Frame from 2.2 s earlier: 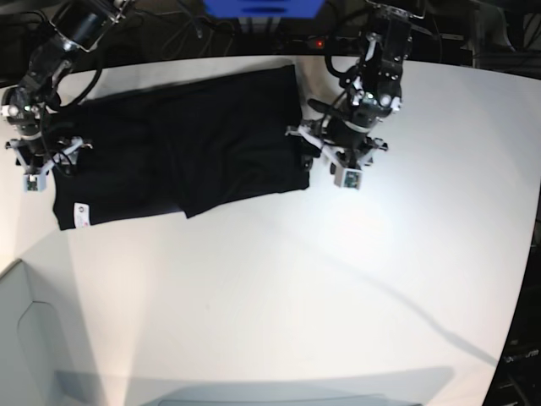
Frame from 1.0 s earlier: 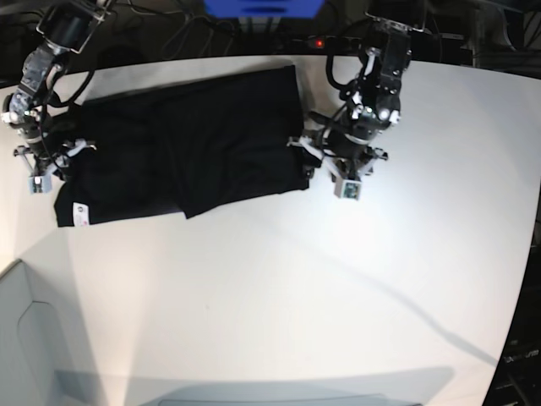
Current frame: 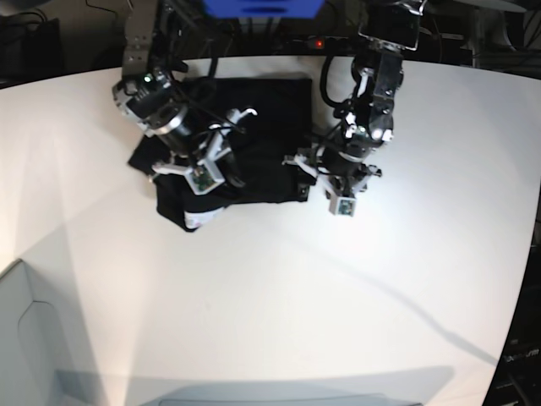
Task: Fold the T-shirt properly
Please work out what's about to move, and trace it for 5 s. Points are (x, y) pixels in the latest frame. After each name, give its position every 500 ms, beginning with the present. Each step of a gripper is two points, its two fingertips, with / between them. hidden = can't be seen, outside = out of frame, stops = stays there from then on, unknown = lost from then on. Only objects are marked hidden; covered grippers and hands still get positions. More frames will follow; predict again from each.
black T-shirt: (231, 145) (237, 146) (240, 146) (240, 146) (240, 147) (240, 147) (240, 148) (240, 148) (240, 148) (243, 145) (247, 141)
robot's left gripper: (328, 194)/(304, 191) (330, 191)/(305, 188) (392, 190)/(366, 192) (430, 169)/(406, 174) (431, 163)/(407, 169) (431, 159)/(407, 165) (435, 157)/(412, 163) (435, 159)/(411, 165) (435, 160)/(411, 166) (431, 161)/(407, 167) (422, 165)/(400, 171)
robot's right gripper: (234, 181)/(230, 183) (277, 179)/(274, 181) (283, 164)/(263, 183) (242, 198)/(218, 215) (273, 181)/(249, 203) (271, 197)/(267, 201) (311, 162)/(303, 173) (250, 185)/(226, 209) (246, 178)/(225, 200) (253, 165)/(252, 166) (307, 86)/(307, 87)

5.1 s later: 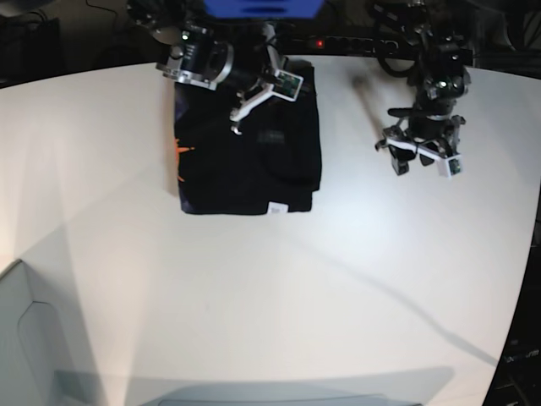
black T-shirt: (248, 140) (248, 140) (247, 140) (245, 140) (244, 140) (244, 141) (244, 141) (244, 142) (244, 142) (252, 141) (267, 138)
robot's left gripper: (423, 166)/(400, 172) (422, 162)/(400, 168) (347, 162)/(325, 164) (313, 180)/(313, 180) (330, 186)/(330, 186) (412, 170)/(407, 173) (352, 155)/(336, 164) (311, 155)/(294, 161) (295, 156)/(286, 158) (295, 165)/(294, 165) (336, 142)/(336, 142)
robot's right gripper: (305, 85)/(304, 87) (300, 80)/(296, 89) (291, 102)/(290, 103) (297, 91)/(296, 92) (300, 81)/(299, 84) (294, 104)/(281, 132) (236, 158)/(215, 182) (226, 163)/(205, 186) stops

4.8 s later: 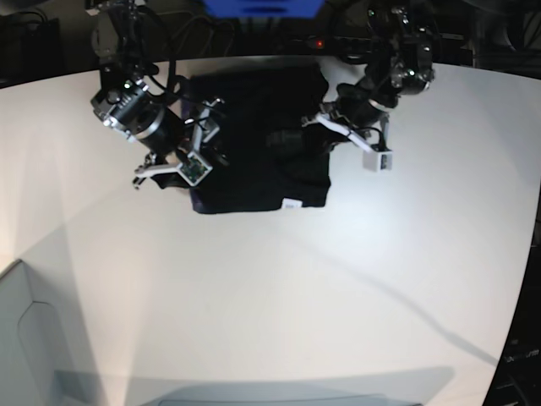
black T-shirt: (256, 140) (283, 134) (278, 140) (287, 136) (297, 132) (301, 132) (283, 147) (266, 162) (261, 167) (259, 167) (238, 172)
robot's left gripper: (317, 152)/(316, 152) (333, 127)/(332, 128) (334, 131)/(334, 131) (343, 132)/(342, 132) (367, 135)/(366, 135) (375, 111)/(374, 111) (356, 141)/(355, 141) (325, 173)/(325, 173) (352, 181)/(321, 182) (343, 166)/(315, 172) (293, 193)/(289, 193)
robot's right gripper: (224, 161)/(203, 183) (231, 161)/(209, 183) (253, 167)/(231, 187) (267, 187)/(246, 205) (280, 165)/(260, 182) (286, 163)/(266, 180) (273, 196)/(250, 216) (208, 211)/(182, 224) (201, 211)/(175, 225) (198, 211)/(173, 225) (176, 213)/(150, 225)

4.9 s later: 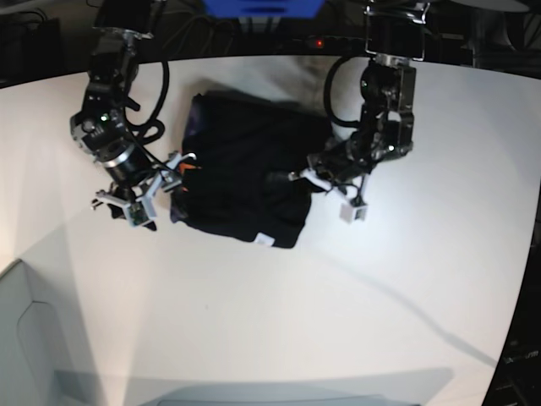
black T-shirt: (249, 169) (202, 176) (181, 173) (183, 171) stops
robot's left gripper: (309, 183)/(305, 184) (229, 230)/(226, 227) (213, 269)/(196, 240) (349, 242)/(317, 229) (421, 186)/(391, 187) (410, 178)/(379, 177) (410, 167)/(379, 167) (410, 161)/(379, 161) (428, 151)/(397, 153) (454, 136)/(426, 140) (474, 80)/(473, 80)
robot's right gripper: (187, 213)/(161, 226) (125, 211)/(99, 217) (105, 204)/(79, 207) (105, 183)/(82, 184) (109, 164)/(84, 165) (121, 151)/(119, 151) (126, 138)/(125, 138) (140, 162)/(138, 163) (230, 140)/(229, 141) (196, 158)/(195, 159) (103, 76)/(102, 76)

